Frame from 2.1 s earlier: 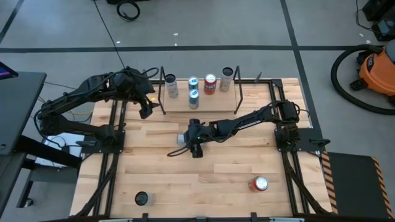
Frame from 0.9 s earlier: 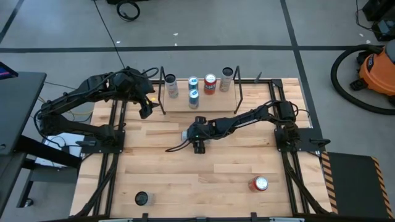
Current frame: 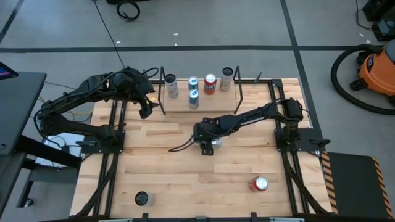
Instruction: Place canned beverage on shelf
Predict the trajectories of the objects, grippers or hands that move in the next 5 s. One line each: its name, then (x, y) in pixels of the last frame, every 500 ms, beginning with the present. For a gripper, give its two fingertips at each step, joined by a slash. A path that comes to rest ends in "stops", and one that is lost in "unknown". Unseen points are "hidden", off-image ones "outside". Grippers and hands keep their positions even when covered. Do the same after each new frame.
silver can with black top: (208, 139) (194, 139) (192, 141) (191, 142) (191, 143) (190, 144) (189, 142) (189, 142) (195, 137) (201, 132) (212, 116)
robot's right gripper: (200, 146)/(201, 135) (189, 144)/(190, 132) (190, 145)/(191, 134) (191, 146)/(192, 135) (193, 149)/(193, 136) (191, 146)/(193, 133) (187, 143)/(192, 130) (185, 143)/(189, 130) (185, 144)/(189, 133) (194, 137)/(196, 127) (210, 118)/(210, 107)

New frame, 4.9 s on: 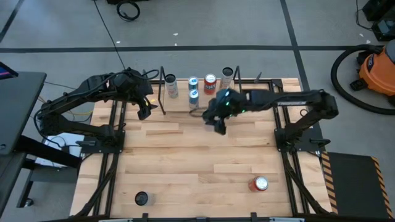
silver can with black top: (209, 121) (219, 102) (224, 97) (226, 96) stops
robot's right gripper: (205, 123)/(206, 113) (218, 101)/(219, 91) (222, 95)/(223, 87) (223, 96)/(224, 87) (225, 94)/(226, 85) (225, 93)/(227, 84) (223, 94)/(225, 84) (225, 89)/(228, 80) (225, 93)/(231, 85) (227, 88)/(234, 81) (228, 87)/(236, 80)

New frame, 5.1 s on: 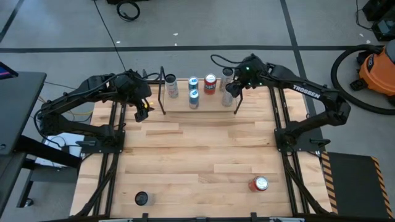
robot's right gripper: (229, 86)/(237, 80) (226, 90)/(236, 85) (226, 90)/(236, 85) (224, 93)/(234, 88) (226, 92)/(233, 86) (225, 95)/(229, 87) (229, 94)/(230, 85) (229, 95)/(231, 85) (230, 95)/(232, 85) (229, 97)/(231, 85) (230, 90)/(234, 78)

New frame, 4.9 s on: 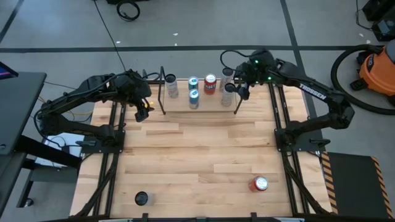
robot's right gripper: (229, 90)/(233, 78) (230, 112)/(228, 99) (231, 139)/(225, 126) (242, 160)/(237, 144) (246, 184)/(243, 168) (257, 187)/(256, 170) (260, 190)/(261, 172) (261, 194)/(262, 176) (261, 194)/(263, 179) (249, 194)/(251, 180) (227, 155)/(229, 142)

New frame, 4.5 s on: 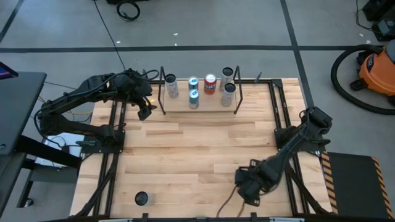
red soda can: hidden hidden (214, 114) (207, 100) (206, 90) (210, 96) (210, 99) stops
robot's right gripper: (249, 194)/(251, 180) (227, 155)/(229, 142) (219, 122)/(222, 110) (210, 104)/(213, 92) (210, 93)/(213, 82) (214, 101)/(217, 91) (213, 104)/(215, 94) (211, 104)/(213, 93) stops

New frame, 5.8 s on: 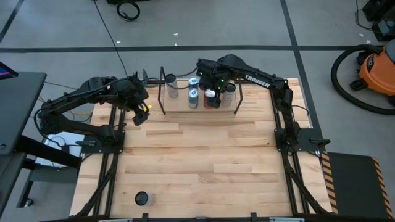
robot's left gripper: (144, 103)/(150, 114) (146, 123)/(151, 134) (145, 140)/(152, 151) (143, 166)/(153, 174) (142, 187)/(153, 193) (142, 199)/(154, 205) (140, 199)/(152, 205) (144, 193)/(156, 199) (134, 200)/(146, 206) (137, 200)/(150, 206) (138, 201)/(151, 207)
robot's right gripper: (211, 104)/(216, 91) (209, 119)/(212, 104) (209, 123)/(211, 107) stops

